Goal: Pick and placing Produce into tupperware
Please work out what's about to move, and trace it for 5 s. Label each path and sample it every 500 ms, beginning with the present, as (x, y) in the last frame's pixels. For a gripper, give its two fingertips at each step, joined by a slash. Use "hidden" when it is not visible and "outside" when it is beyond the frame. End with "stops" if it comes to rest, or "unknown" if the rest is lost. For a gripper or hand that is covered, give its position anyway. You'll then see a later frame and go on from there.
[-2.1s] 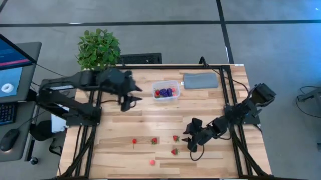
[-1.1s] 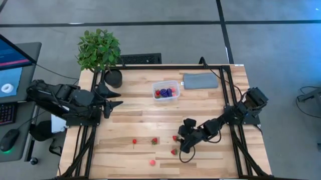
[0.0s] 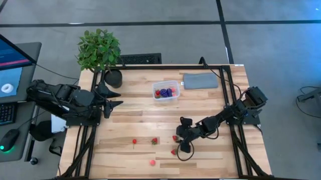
red strawberry: (176, 138) (176, 138) (176, 138) (176, 138) (176, 139) (175, 139) (175, 139) (175, 139) (176, 138) (177, 133) (178, 132)
robot's left gripper: (121, 95)/(123, 101) (121, 95)/(123, 101) (121, 95)/(123, 101) (121, 95)/(123, 101) (121, 95)/(123, 101) (121, 96)/(123, 102) (121, 96)/(123, 102) (122, 96)/(123, 102) (123, 97)/(125, 103) (124, 99)/(126, 105) (125, 101)/(126, 107)
robot's right gripper: (176, 142)/(176, 133) (175, 141)/(176, 133) (175, 141)/(176, 132) (175, 141)/(175, 132) (174, 141)/(174, 133) (171, 145)/(171, 136) (174, 144)/(174, 136) (175, 142)/(175, 136) (176, 140)/(176, 134) (177, 132)/(177, 126) (177, 121)/(178, 117)

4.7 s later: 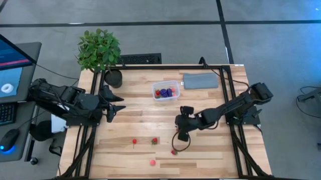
robot's right gripper: (176, 126)/(177, 121) (179, 124)/(180, 120) (180, 130)/(181, 121) (179, 131)/(180, 124) (178, 136)/(178, 128) (177, 134)/(178, 126) (178, 137)/(179, 129) (177, 136)/(179, 128) stops

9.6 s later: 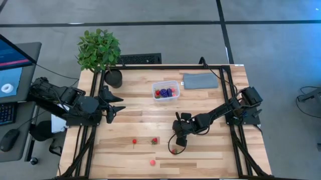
robot's right gripper: (176, 134)/(177, 129) (173, 131)/(174, 126) (169, 121)/(170, 116) (168, 103)/(169, 98) (169, 86)/(170, 81) (167, 86)/(169, 80) (165, 88)/(166, 83) (164, 89)/(165, 84) (162, 96)/(163, 91) (162, 94)/(164, 88) (161, 94)/(163, 86)

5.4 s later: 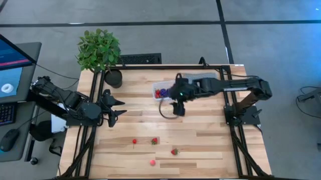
robot's left gripper: (125, 104)/(127, 110) (130, 106)/(131, 113) (130, 106)/(131, 114) (129, 108)/(130, 115) stops
robot's right gripper: (170, 104)/(171, 96) (181, 129)/(181, 120) (178, 146)/(179, 138) (172, 158)/(175, 150) (170, 153)/(173, 145) (171, 152)/(174, 144) (171, 154)/(174, 146) (172, 152)/(175, 144) stops

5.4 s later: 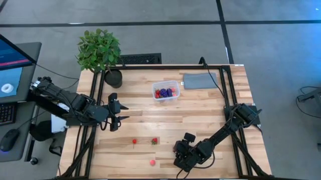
red strawberry: (176, 150) (176, 150) hidden hidden hidden hidden hidden (144, 102) (141, 101) (138, 99) (137, 98)
robot's left gripper: (129, 109)/(129, 116) (129, 109)/(129, 116) (129, 109)/(129, 116) (129, 109)/(129, 116) (129, 109)/(129, 117) (127, 112)/(127, 119) (123, 117)/(123, 124) (119, 122)/(118, 129) (112, 122)/(112, 129) (113, 113)/(115, 120) (116, 105)/(119, 110)
robot's right gripper: (174, 151)/(176, 144) (174, 150)/(176, 144) (174, 150)/(176, 144) (171, 150)/(173, 144) (165, 142)/(167, 137) (158, 128)/(160, 122) (148, 111)/(150, 106) (148, 94)/(152, 89) (152, 88)/(154, 84) (164, 88)/(167, 83) (189, 91)/(192, 86)

